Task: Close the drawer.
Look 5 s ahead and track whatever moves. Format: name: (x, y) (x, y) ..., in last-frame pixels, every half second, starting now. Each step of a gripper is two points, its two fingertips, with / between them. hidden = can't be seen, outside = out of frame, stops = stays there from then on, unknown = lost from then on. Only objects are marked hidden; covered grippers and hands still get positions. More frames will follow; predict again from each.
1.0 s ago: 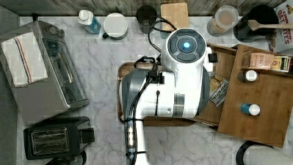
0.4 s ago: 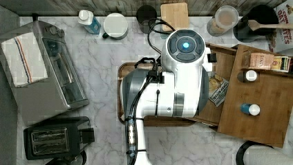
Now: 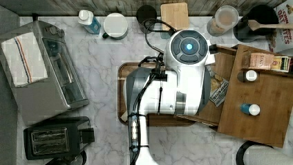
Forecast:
wooden drawer with black handle: (205, 82) (205, 82) (205, 82) (205, 82) (205, 82) (206, 83) (212, 84) (226, 87) (240, 91) (247, 92) (248, 93)
small bag of chips: (211, 84) (211, 84) (211, 84) (211, 84) (211, 84) (213, 85) (217, 86) hidden hidden hidden hidden
gripper: (176, 68)/(172, 66) (169, 56)/(165, 54) (158, 55)/(154, 55) (154, 67)/(151, 67) (161, 77)/(157, 77) (169, 76)/(166, 76) (174, 75)/(170, 75) (188, 79)/(184, 78) (209, 84)/(206, 84) (213, 84)/(209, 83) (213, 84)/(209, 84)

